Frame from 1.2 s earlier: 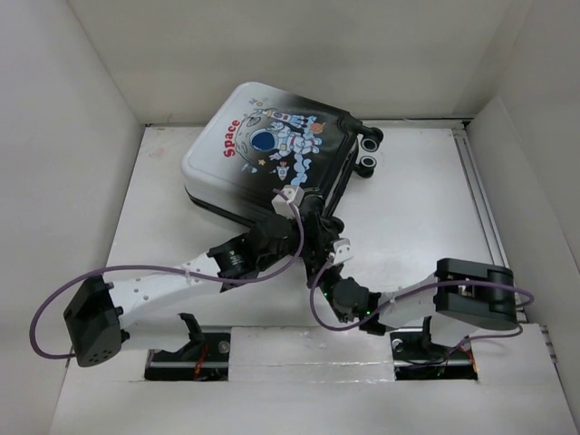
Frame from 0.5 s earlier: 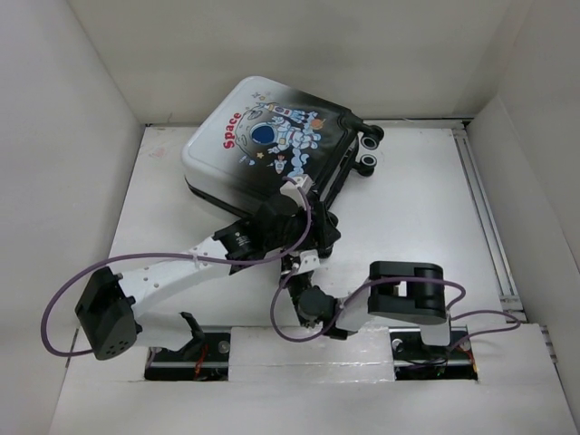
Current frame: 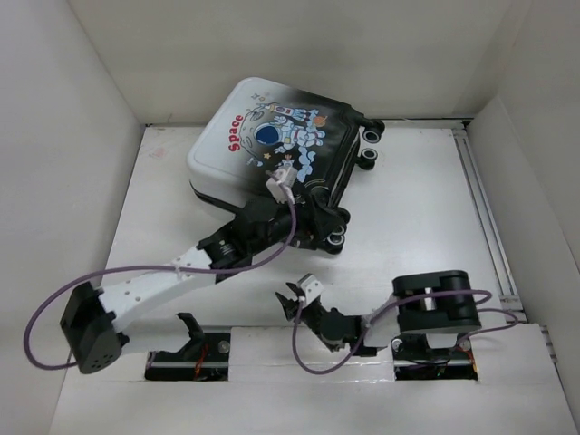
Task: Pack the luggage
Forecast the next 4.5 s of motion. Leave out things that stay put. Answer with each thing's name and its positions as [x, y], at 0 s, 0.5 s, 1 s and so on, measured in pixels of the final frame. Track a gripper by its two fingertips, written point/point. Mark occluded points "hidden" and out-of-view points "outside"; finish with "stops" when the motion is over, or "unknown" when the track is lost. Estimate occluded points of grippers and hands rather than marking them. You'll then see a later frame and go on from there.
robot's left gripper: [319, 216]/[340, 219] [280, 255]/[296, 257] [290, 240]/[309, 242] [300, 237]/[306, 237] [297, 237]/[300, 237] [282, 234]/[284, 234] [272, 239]/[282, 236] [229, 223]/[254, 215] [195, 234]/[211, 228] [186, 229]/[203, 226]
robot's right gripper: [275, 289]/[285, 281] [303, 257]/[321, 248] [324, 223]/[349, 212] [323, 222]/[343, 210] [319, 228]/[340, 212] [322, 218]/[336, 207] [327, 220]/[338, 208] [355, 209]/[381, 188] [404, 215]/[437, 207] [398, 214]/[430, 208]

